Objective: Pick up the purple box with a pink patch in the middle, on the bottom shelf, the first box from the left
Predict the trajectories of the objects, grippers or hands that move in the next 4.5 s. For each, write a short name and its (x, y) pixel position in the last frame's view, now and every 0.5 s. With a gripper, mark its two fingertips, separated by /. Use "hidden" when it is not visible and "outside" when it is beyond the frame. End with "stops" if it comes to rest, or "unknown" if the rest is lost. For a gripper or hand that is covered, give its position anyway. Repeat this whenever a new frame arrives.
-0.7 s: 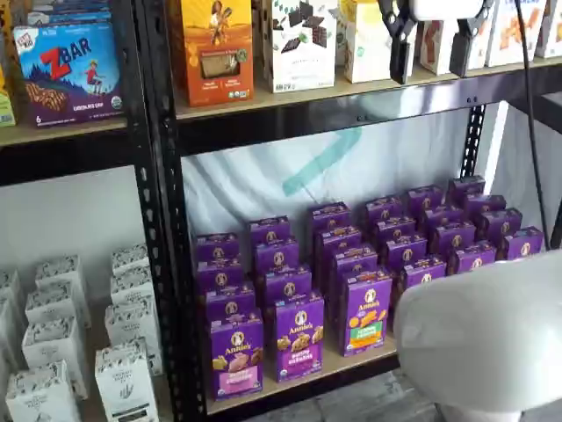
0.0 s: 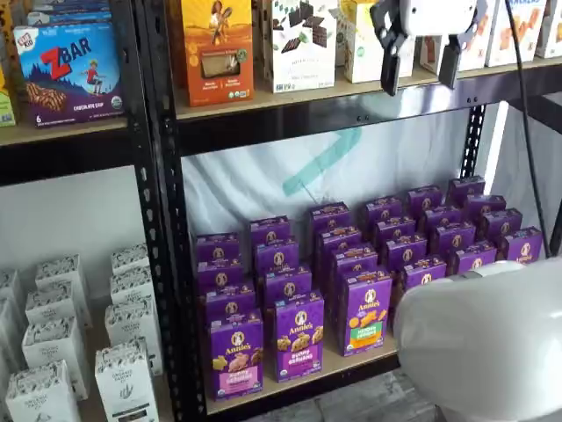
black two-finger gripper: (392, 96)/(449, 89) (381, 147)/(432, 140) (370, 199)/(415, 191) (358, 248)/(398, 239) (340, 284)/(382, 276) (317, 306)/(357, 297) (295, 316)/(336, 307) (277, 322)/(317, 314) (267, 326)/(306, 318) (261, 328)/(299, 319)

